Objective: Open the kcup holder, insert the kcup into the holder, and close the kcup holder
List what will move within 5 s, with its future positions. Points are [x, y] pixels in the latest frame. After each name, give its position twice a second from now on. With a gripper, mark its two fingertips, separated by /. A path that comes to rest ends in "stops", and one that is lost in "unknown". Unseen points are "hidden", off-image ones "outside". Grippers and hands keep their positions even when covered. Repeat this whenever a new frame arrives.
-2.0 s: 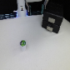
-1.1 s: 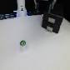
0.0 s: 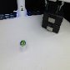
black k-cup drawer with silver handle: [53, 18] [53, 18] [53, 18] [53, 18] [53, 18] [53, 18] [53, 18] [52, 20] [52, 22] [51, 24] [51, 26]
robot gripper: [47, 10]/[57, 13] [49, 13]/[58, 17] [48, 18]/[57, 22] [48, 21]/[56, 24] [48, 21]/[56, 24] [48, 21]/[55, 24] [48, 22]/[55, 24] [47, 24]/[54, 26] [46, 27]/[54, 30] [45, 30]/[53, 34] [43, 34]/[53, 38]

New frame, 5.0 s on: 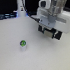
robot gripper: [44, 33]/[52, 38] [42, 34]/[53, 40] [40, 33]/[51, 42] [36, 31]/[44, 43] [32, 31]/[37, 45] [29, 33]/[31, 47] [25, 36]/[25, 49] [22, 39]/[22, 52] [23, 41]/[22, 53] [24, 41]/[23, 51] [24, 43]/[23, 49]

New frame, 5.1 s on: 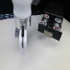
white k-cup with green lid: hidden hidden [29, 32] [37, 21] [44, 16] [49, 13] [51, 14] [52, 16] [52, 18] [52, 18] [51, 19]
robot gripper: [24, 43]/[23, 49] [25, 39]/[25, 45] [30, 28]/[31, 34] [36, 18]/[40, 22] [43, 12]/[47, 15] [47, 10]/[53, 12] [49, 11]/[54, 13] [50, 13]/[55, 15] [50, 15]/[55, 17] [50, 15]/[55, 17] [49, 17]/[54, 19]

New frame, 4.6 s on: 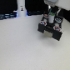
white k-cup with green lid: [52, 18] [51, 20] [51, 21] [51, 22] [51, 23] [51, 23] [51, 23] [51, 23] hidden hidden hidden
black k-cup drawer with silver handle: [50, 27] [50, 27] [50, 27] [50, 27] [50, 27] [50, 27] [50, 27] [50, 27] [50, 27] [51, 26] [51, 25]
robot gripper: [50, 15]/[55, 17] [49, 17]/[54, 19] [49, 19]/[54, 21] [49, 19]/[55, 22] [48, 18]/[59, 22] [47, 17]/[59, 20] [44, 20]/[56, 24] [41, 27]/[54, 31] [41, 33]/[54, 36] [42, 37]/[54, 38] [44, 36]/[55, 36]

